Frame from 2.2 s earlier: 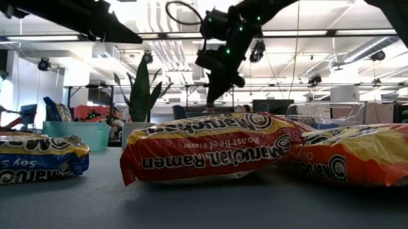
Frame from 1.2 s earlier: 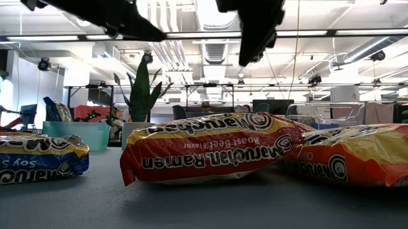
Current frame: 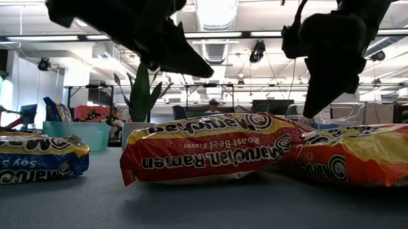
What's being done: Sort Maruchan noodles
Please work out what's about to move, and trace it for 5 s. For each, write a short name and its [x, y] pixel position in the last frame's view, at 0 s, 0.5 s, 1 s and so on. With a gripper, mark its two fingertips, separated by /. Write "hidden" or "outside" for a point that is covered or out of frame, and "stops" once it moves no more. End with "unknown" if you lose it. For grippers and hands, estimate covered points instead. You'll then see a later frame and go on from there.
red ramen packet: [280, 140] [280, 140] [280, 140] [282, 135] [292, 125] [302, 116] [305, 114] [312, 118] [312, 106] [306, 81] [299, 56]
robot's left gripper: [211, 76]/[212, 75] [233, 97]/[233, 97] [242, 122]/[242, 122] [256, 132]/[256, 132] [275, 107]/[275, 107] [285, 89]/[285, 89] [290, 84]/[290, 84] [295, 80]/[295, 80] [286, 83]/[286, 83] [244, 40]/[244, 40] outside
robot's right gripper: [308, 116]/[308, 116] [309, 111]/[314, 118] [327, 121]/[331, 122] [316, 123]/[319, 124] [293, 79]/[305, 92] [283, 67]/[298, 83] [293, 78]/[308, 91] [299, 100]/[314, 107] [312, 105]/[313, 105] [295, 70]/[295, 70] [293, 27]/[293, 27]

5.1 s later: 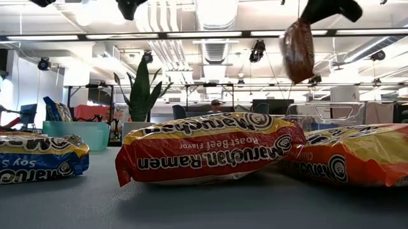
red ramen packet: [298, 51] [314, 65] [305, 88] [292, 107] [288, 116] [292, 121] [296, 125] [301, 131] stops
robot's left gripper: outside outside outside outside outside outside outside outside outside [173, 24]/[173, 24] [185, 77]/[186, 76]
robot's right gripper: [300, 26]/[300, 26] [313, 44]/[313, 44] [301, 67]/[301, 67] [289, 89]/[289, 89] [286, 97]/[286, 97] [292, 107]/[292, 107] [293, 107]/[295, 107] [296, 102]/[302, 102] [283, 80]/[285, 82] [274, 56]/[276, 58] [267, 12]/[266, 15]

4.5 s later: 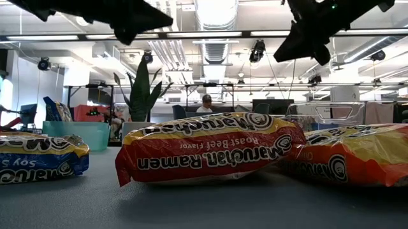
robot's left gripper: [173, 24]/[173, 24] [185, 77]/[186, 76] [185, 125]/[188, 130] [185, 129]/[188, 134] [188, 132]/[191, 136] [189, 146]/[191, 151] [192, 146]/[193, 147] [197, 129]/[197, 129] [186, 125]/[186, 125] [207, 122]/[207, 122] [208, 131]/[208, 131]
robot's right gripper: [274, 56]/[276, 58] [267, 12]/[266, 15] outside outside outside outside outside outside [271, 11]/[270, 14] [254, 77]/[255, 81] [258, 105]/[262, 111]

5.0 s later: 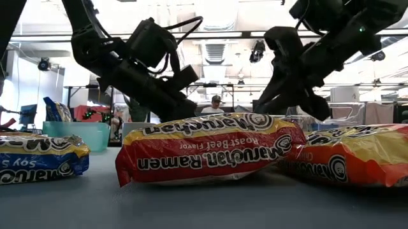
orange ramen packet: hidden [208, 125] [214, 126] [215, 126] [215, 126] [216, 127] [222, 127] [227, 113] [231, 77] [221, 64] [219, 72]
robot's left gripper: [207, 131]/[207, 131] [203, 145]/[203, 145] [197, 153]/[197, 153] [198, 152]/[198, 152] [198, 152]/[198, 152] [197, 153]/[197, 153] [200, 151]/[200, 151] [194, 135]/[197, 137] [178, 65]/[179, 63] [150, 30]/[150, 25] [143, 19]/[142, 13]
robot's right gripper: [258, 104]/[262, 110] [257, 125]/[269, 137] [243, 106]/[256, 122] [227, 92]/[241, 105] [213, 99]/[230, 108] [210, 118]/[229, 123] [215, 118]/[224, 120] [225, 108]/[233, 110] [230, 66]/[237, 70] [220, 52]/[226, 57] [219, 64]/[224, 68]

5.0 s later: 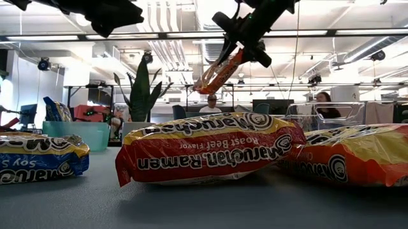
orange ramen packet: [219, 73] [220, 74] [221, 76] [222, 77] [216, 93] [210, 108] [217, 122] [218, 123] [218, 123] hidden hidden
robot's right gripper: [219, 64]/[224, 68] [219, 65]/[225, 69] [221, 68]/[227, 73] [222, 68]/[227, 73] [212, 96]/[216, 100] [208, 107]/[214, 112] [216, 112]/[227, 119] [217, 109]/[228, 115] [226, 108]/[237, 112] [226, 122]/[230, 123] [214, 125]/[216, 125]

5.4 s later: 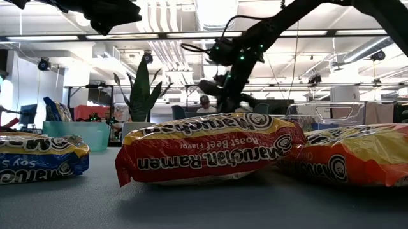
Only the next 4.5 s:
dark teal bin: [221, 127] [221, 127] [219, 127] [212, 127] stops
robot's left gripper: [142, 17]/[140, 12] [142, 17]/[140, 11] [142, 17]/[140, 11] [144, 18]/[142, 12] [178, 33]/[178, 33] [199, 96]/[199, 96] [201, 115]/[201, 115] [205, 118]/[205, 118] [202, 124]/[202, 124] [193, 128]/[193, 128]
robot's right gripper: [219, 118]/[221, 118] [236, 126]/[238, 126] [231, 128]/[232, 128] [225, 97]/[227, 97] [225, 60]/[226, 61] [238, 53]/[238, 55] [238, 56]/[239, 58] [241, 58]/[243, 59] [245, 97]/[247, 97] [252, 113]/[253, 113]

